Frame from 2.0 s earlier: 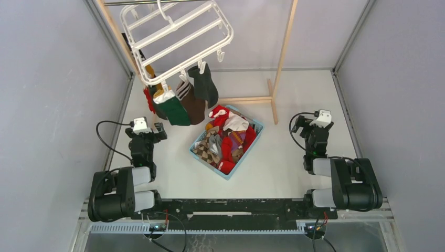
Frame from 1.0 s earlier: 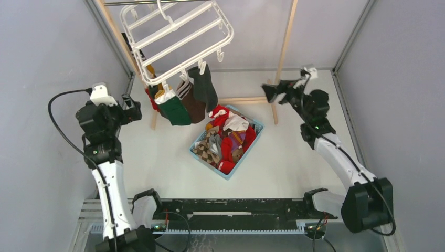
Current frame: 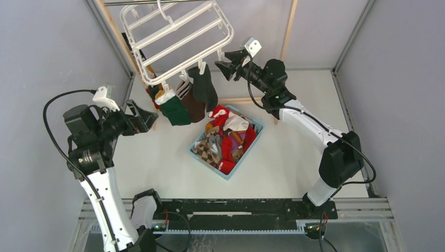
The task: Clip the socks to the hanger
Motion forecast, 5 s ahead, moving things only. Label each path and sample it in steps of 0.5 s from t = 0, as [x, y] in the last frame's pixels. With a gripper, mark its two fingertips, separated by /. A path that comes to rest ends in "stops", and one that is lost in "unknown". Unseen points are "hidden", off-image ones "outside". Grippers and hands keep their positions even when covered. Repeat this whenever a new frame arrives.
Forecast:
white clip hanger: [177, 40] [177, 40] [176, 38] [183, 35] [186, 34] stops
robot's left gripper: [138, 116]/[156, 114] [139, 116]/[157, 114] [145, 111]/[162, 112] [168, 93]/[183, 100] [185, 80]/[197, 84] [187, 78]/[198, 82] [191, 79]/[198, 82] [192, 80]/[192, 80] [189, 76]/[189, 76] [180, 77]/[180, 77] [179, 80]/[179, 80]
robot's right gripper: [216, 62]/[223, 54] [216, 56]/[218, 54] [210, 65]/[212, 62] [196, 81]/[198, 78] [191, 86]/[193, 83] [188, 86]/[189, 83] [187, 89]/[188, 86] [187, 91]/[189, 88] [207, 100]/[217, 87] [223, 114]/[235, 107] [228, 105]/[236, 98]

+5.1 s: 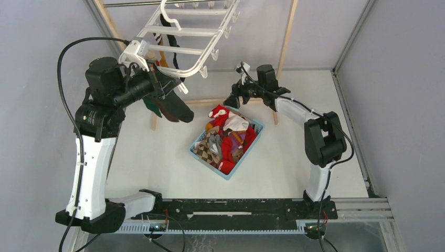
red Santa sock: [220, 117] [221, 116] [224, 113] [228, 111] [225, 120] [222, 129] [223, 128] [222, 124] [215, 121] [205, 120] [202, 119]
robot's left gripper: [180, 80]/[180, 80] [180, 80]/[180, 80] [180, 80]/[180, 80] [180, 80]/[180, 80] [182, 81]/[182, 81] [183, 81]/[183, 81] [183, 81]/[183, 81] [183, 81]/[183, 81] [184, 81]/[184, 81] [188, 85]/[188, 85] [188, 85]/[188, 85]
robot's right gripper: [224, 103]/[230, 95] [216, 113]/[219, 106] [220, 105]/[220, 105] [219, 101]/[219, 101] [201, 110]/[201, 110] [223, 125]/[224, 125] [223, 117]/[227, 118] [226, 113]/[226, 113] [213, 106]/[213, 106] [203, 105]/[203, 105] [200, 101]/[200, 101]

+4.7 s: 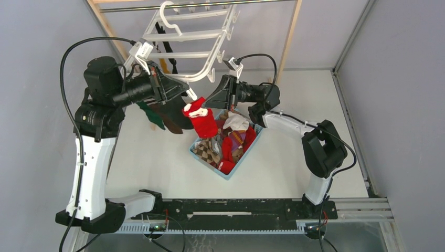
red Santa sock: [201, 118] [200, 119] [198, 118] [199, 117] [198, 116] [197, 115] [196, 113] [193, 110] [188, 110] [184, 113] [182, 116]
robot's left gripper: [188, 85]/[188, 85] [188, 85]/[188, 85] [188, 85]/[188, 85] [188, 85]/[188, 85] [188, 86]/[188, 86] [186, 85]/[189, 87] [180, 90]/[192, 99] [180, 107]/[194, 114] [191, 113]/[191, 113] [183, 118]/[183, 118] [183, 121]/[183, 121]
robot's right gripper: [201, 104]/[201, 104] [199, 101]/[199, 101] [197, 101]/[197, 101] [197, 98]/[197, 98] [198, 97]/[198, 97] [195, 95]/[195, 95] [193, 93]/[193, 93] [191, 92]/[191, 92] [188, 94]/[187, 93] [209, 87]/[209, 82] [200, 85]/[206, 76]

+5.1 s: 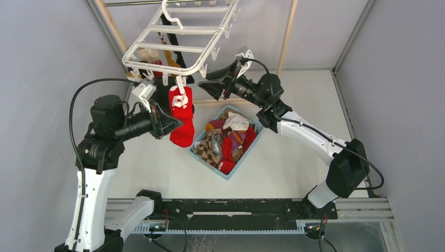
red Santa sock: [181, 116] [179, 115] [184, 110] [186, 101] [181, 99] [180, 104] [173, 112] [180, 108] [168, 105] stops
robot's left gripper: [182, 121]/[182, 121] [180, 120]/[180, 120] [178, 119]/[179, 119] [165, 111]/[180, 117] [169, 91]/[180, 95] [168, 79]/[178, 81] [171, 81]/[183, 85] [174, 80]/[184, 82] [177, 75]/[185, 75] [178, 73]/[183, 73] [177, 73]/[180, 72]
robot's right gripper: [200, 82]/[206, 74] [202, 73]/[206, 67] [200, 73]/[201, 71] [188, 80]/[190, 78] [181, 82]/[183, 80] [185, 84]/[187, 82] [182, 85]/[184, 83] [180, 85]/[182, 83] [174, 84]/[176, 82] [172, 85]/[174, 83] [170, 101]/[186, 84]

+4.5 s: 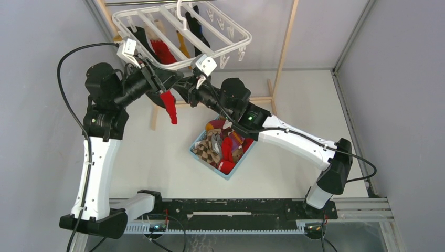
white clip hanger: [184, 33] [188, 33] [193, 33] stops
robot's left gripper: [178, 73]/[182, 73] [177, 72]/[180, 72] [174, 72]/[176, 71] [172, 74]/[174, 73] stops
robot's right gripper: [172, 85]/[174, 83] [172, 102]/[188, 85] [205, 93]/[223, 81] [239, 107]/[253, 108] [234, 120]/[246, 122] [236, 118]/[243, 121] [238, 116]/[238, 116] [234, 111]/[239, 114] [236, 121]/[242, 125] [234, 119]/[239, 123] [228, 125]/[233, 130]

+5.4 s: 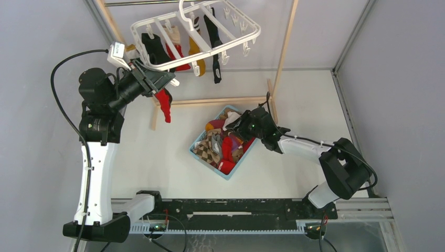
white sock: [233, 120] [234, 120] [234, 120] [235, 120] [235, 120] [236, 121] [236, 121] [238, 120] [226, 113] [191, 132] [190, 117]
robot's right gripper: [228, 126]/[233, 132] [231, 125]/[235, 130] [233, 122]/[236, 126] [236, 124]/[238, 128] [238, 117]/[240, 122] [241, 119]/[243, 122] [240, 116]/[242, 119] [243, 116]/[243, 116] [224, 99]/[224, 99] [199, 110]/[199, 110] [188, 103]/[188, 103]

